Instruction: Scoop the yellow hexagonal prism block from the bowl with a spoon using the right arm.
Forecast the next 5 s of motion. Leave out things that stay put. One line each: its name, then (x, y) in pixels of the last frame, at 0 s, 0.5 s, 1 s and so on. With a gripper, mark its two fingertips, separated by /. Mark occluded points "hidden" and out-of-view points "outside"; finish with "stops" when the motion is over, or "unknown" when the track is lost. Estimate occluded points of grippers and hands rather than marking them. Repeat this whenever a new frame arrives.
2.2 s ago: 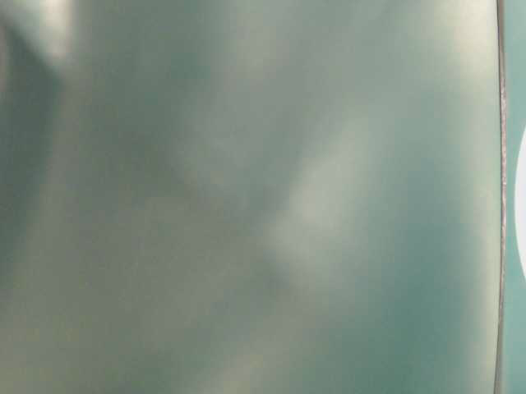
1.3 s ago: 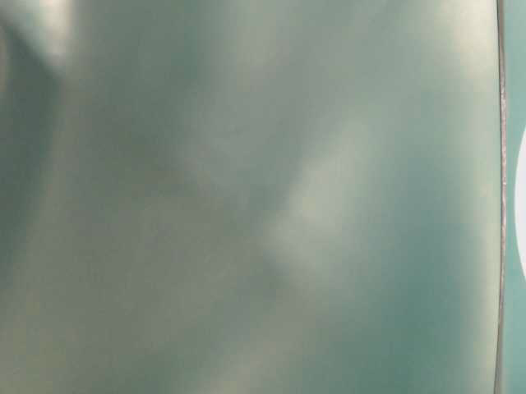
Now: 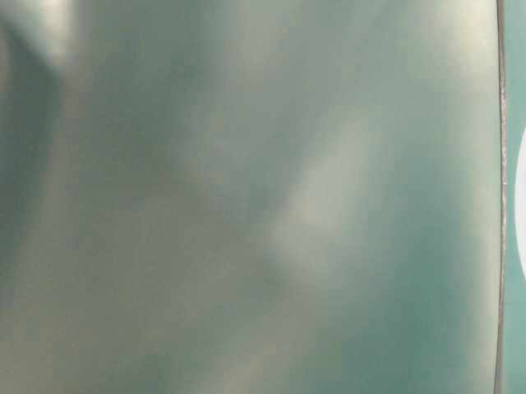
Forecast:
red plastic spoon: hidden hidden hidden hidden hidden (457, 57) (424, 98) (452, 102) (502, 91) (503, 87) (503, 85)
black robot gripper: outside outside outside outside outside outside (396, 60)/(408, 53) (435, 70)/(444, 62) (486, 83)/(491, 74) (501, 91)/(505, 84) (517, 100)/(518, 93)

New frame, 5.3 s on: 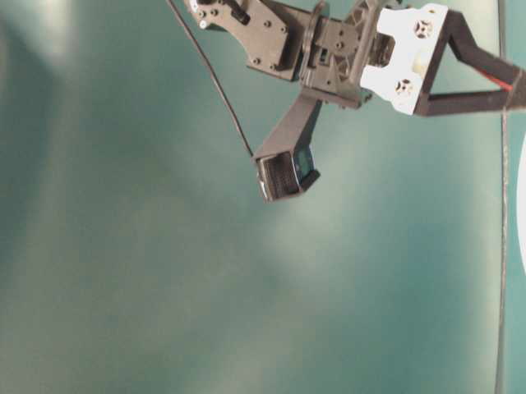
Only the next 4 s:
red plastic spoon: (503, 83) (511, 128) (503, 154) (501, 161) (501, 165) (499, 192) (379, 169) (311, 141) (310, 142)
yellow hexagonal block: hidden hidden hidden hidden hidden (523, 264) (386, 229) (311, 195) (309, 198)
black robot gripper: (524, 105)/(524, 98) (524, 150)/(524, 143) (524, 172)/(524, 164) (524, 179)/(524, 172) (522, 180)/(522, 172) (482, 180)/(487, 172) (352, 142)/(360, 134) (290, 108)/(301, 103) (288, 108)/(300, 102)

